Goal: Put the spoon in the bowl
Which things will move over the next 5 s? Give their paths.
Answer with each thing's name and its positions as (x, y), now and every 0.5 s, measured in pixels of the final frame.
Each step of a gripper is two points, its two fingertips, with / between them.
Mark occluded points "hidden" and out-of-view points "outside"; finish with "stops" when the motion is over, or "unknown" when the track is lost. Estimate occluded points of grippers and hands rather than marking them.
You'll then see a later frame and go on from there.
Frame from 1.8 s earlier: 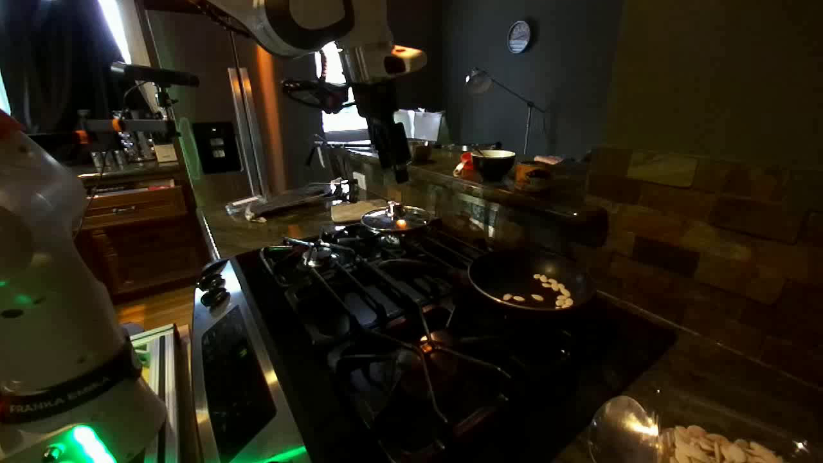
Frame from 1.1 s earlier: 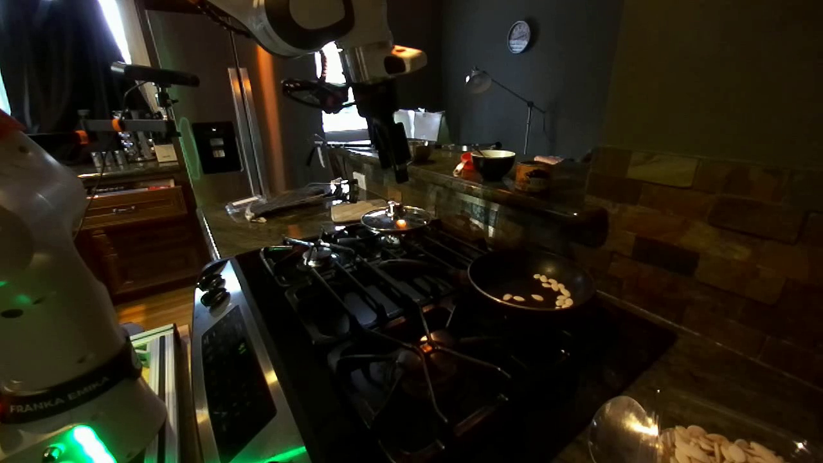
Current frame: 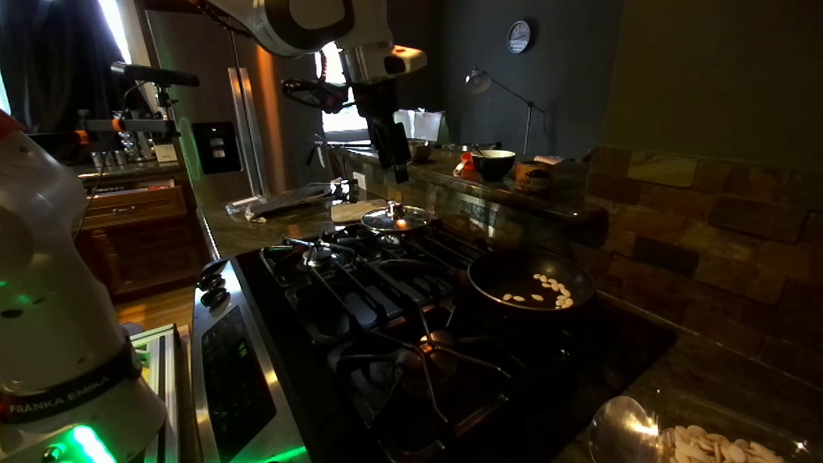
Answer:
gripper: (403, 181)/(388, 169) (403, 181)/(388, 169) (403, 181)/(388, 169) (403, 181)/(388, 169) (403, 181)/(388, 169) (404, 181)/(389, 169) (452, 177)/(433, 161) (458, 231)/(440, 198) (462, 251)/(444, 215) (490, 356)/(460, 301) (498, 360)/(465, 304)

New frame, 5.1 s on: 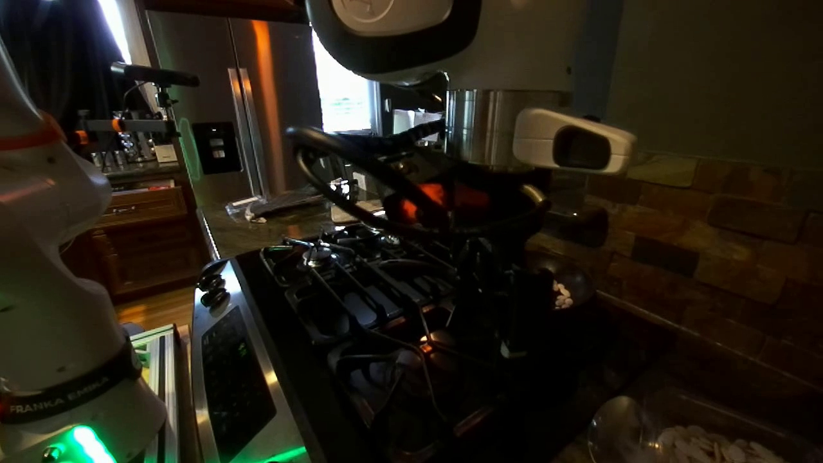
clear plastic container of seeds: (723, 440) hidden hidden hidden (723, 440) (723, 440) (732, 436) (748, 431) (751, 430) (759, 430) (764, 429)
gripper: (502, 367)/(466, 309) outside/(506, 418) outside/(521, 447) outside/(550, 436) outside/(575, 460) outside outside/(585, 445) outside/(597, 406) outside/(546, 438) outside outside

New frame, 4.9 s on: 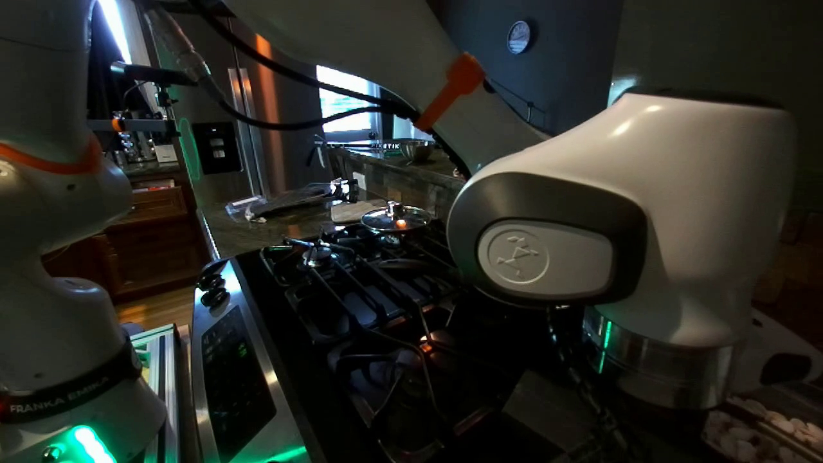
large metal spoon: hidden hidden hidden hidden (611, 392) (627, 349) (663, 344) (739, 363) (786, 413) (791, 437) (790, 442)
gripper: outside outside outside (585, 459)/(573, 453) (627, 381)/(612, 377) (671, 309)/(655, 309) (684, 319)/(666, 318) (741, 348)/(719, 347) outside/(822, 435) outside outside

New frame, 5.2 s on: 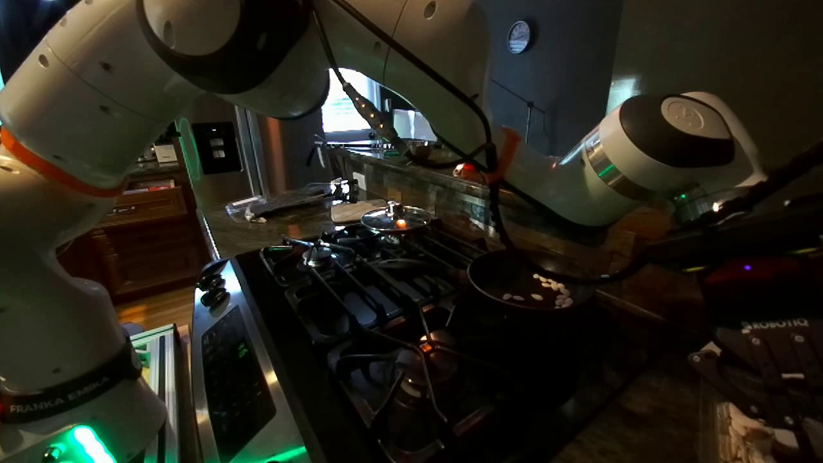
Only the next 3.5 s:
large metal spoon: (790, 444) hidden hidden hidden hidden hidden (772, 405) (784, 395)
clear plastic container of seeds: (766, 427) (766, 427) (766, 427) (765, 427) (760, 424) (753, 416) stops
gripper: outside outside outside outside outside outside outside outside/(821, 445)

